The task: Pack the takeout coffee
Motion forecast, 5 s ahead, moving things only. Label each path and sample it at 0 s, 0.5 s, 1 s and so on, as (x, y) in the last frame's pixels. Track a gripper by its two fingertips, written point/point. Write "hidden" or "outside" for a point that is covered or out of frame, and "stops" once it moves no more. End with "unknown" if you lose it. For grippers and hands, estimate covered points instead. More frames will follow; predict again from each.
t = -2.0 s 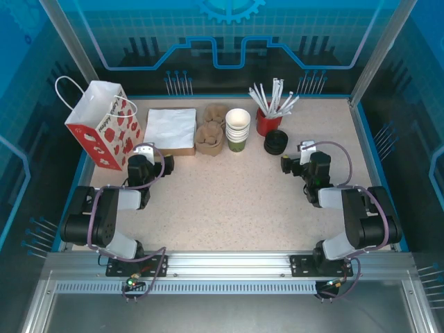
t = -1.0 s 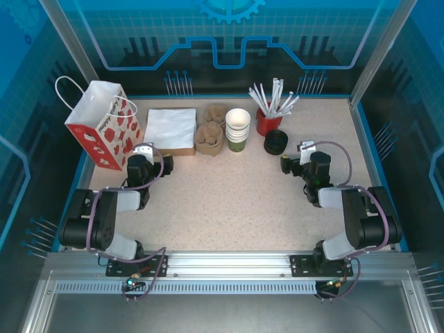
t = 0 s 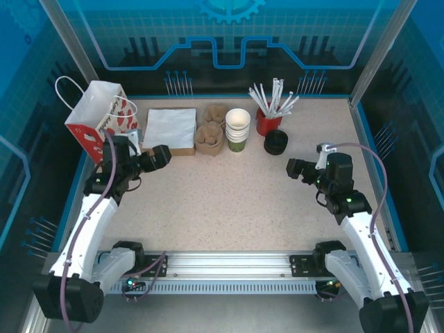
green paper cup: (238, 123) (238, 123) (238, 123) (238, 123) (238, 123) (238, 123) (239, 122) (239, 118) (235, 108) (225, 109) (218, 134)
robot's left gripper: (145, 157)/(167, 151) (190, 139)/(207, 133) (213, 124)/(229, 119) (220, 119)/(233, 115) (222, 121)/(232, 119) (224, 120)/(230, 119) (227, 118)/(227, 118) (227, 113)/(227, 113) (222, 105)/(222, 105) (208, 103)/(208, 103) (203, 142)/(203, 142)
robot's right gripper: (292, 161)/(315, 165) (289, 171)/(310, 180) (289, 175)/(311, 184) (290, 176)/(312, 186) stops

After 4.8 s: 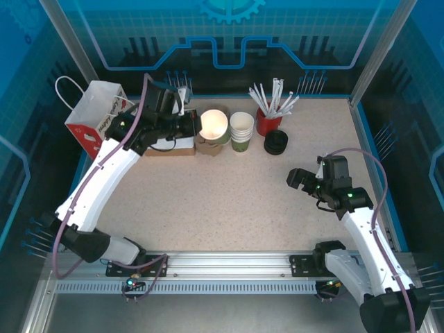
green paper cup: (215, 127) (223, 143) (230, 160) (238, 176) stops
robot's left gripper: (200, 124)/(200, 124) (206, 155)/(206, 155) (222, 166)/(222, 166) (226, 170)/(227, 170) (221, 171)/(230, 171) (214, 157)/(230, 158) (188, 147)/(208, 145) (171, 157)/(194, 153) (168, 163)/(192, 159) stops
robot's right gripper: (292, 177)/(314, 186) (292, 177)/(314, 186) (292, 177)/(314, 187) (292, 177)/(314, 187) (291, 178)/(314, 187) (291, 178)/(314, 187) (290, 175)/(313, 184) (287, 170)/(309, 178) (284, 150)/(296, 155) (285, 139)/(292, 142) (283, 139)/(289, 142)

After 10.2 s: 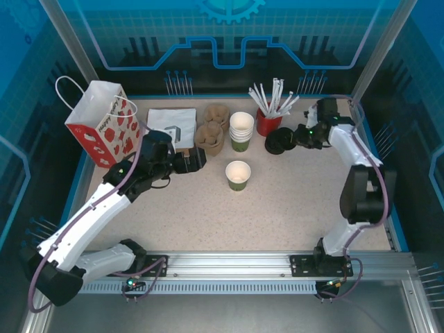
black plastic cup lid: (284, 139) (284, 139) (275, 148) (268, 151) (266, 152) (264, 153) (261, 154) (255, 158) (248, 162) (243, 166) (240, 169)
robot's left gripper: (178, 157)/(202, 155) (207, 135)/(223, 146) (243, 131)/(251, 160) (257, 135)/(262, 165) (260, 137)/(264, 165) (261, 140)/(264, 166) (262, 142)/(264, 166) (261, 145)/(263, 168) (252, 153)/(254, 176) (241, 155)/(243, 175) (239, 160)/(239, 178)
robot's right gripper: (293, 141)/(296, 142) (289, 143)/(290, 144) (280, 150)/(280, 151) (272, 153)/(273, 154) (269, 154)/(269, 155) (266, 156)/(266, 157) (263, 157)/(263, 159) (262, 159)/(263, 161) (268, 160)/(273, 165) (293, 167)/(310, 172) (300, 169)/(324, 177)

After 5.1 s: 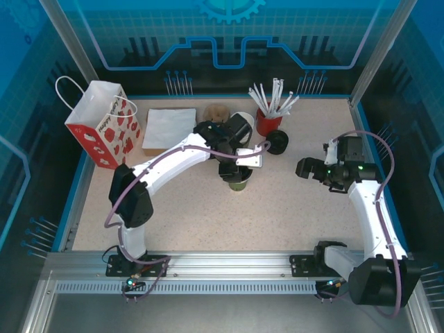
robot's left gripper: (238, 161)/(238, 178) (237, 162)/(235, 179) (237, 164)/(235, 180) (239, 164)/(237, 181) (240, 161)/(237, 182) (232, 156)/(233, 181) (208, 154)/(226, 167) (216, 165)/(231, 165) (221, 171)/(232, 169) stops
robot's right gripper: (300, 170)/(323, 177) (299, 173)/(321, 180) (299, 172)/(322, 180) (298, 174)/(321, 182) (297, 175)/(319, 182) (291, 174)/(310, 181) (265, 170)/(282, 174) (251, 166)/(265, 170) (246, 166)/(259, 169) stops

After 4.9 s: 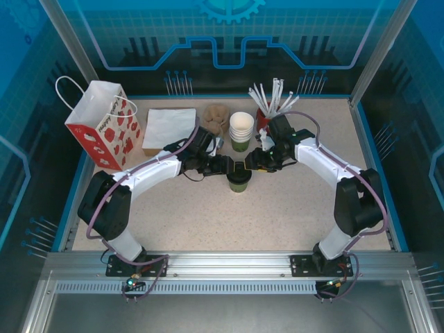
robot's left gripper: (221, 171)/(232, 170) (221, 172)/(231, 170) (222, 173)/(231, 171) (222, 173)/(230, 171) (219, 170)/(234, 167) (211, 176)/(223, 173) (218, 178)/(227, 174) (220, 178)/(226, 176) (222, 178)/(226, 176) (219, 178)/(228, 174) (216, 176)/(229, 170)

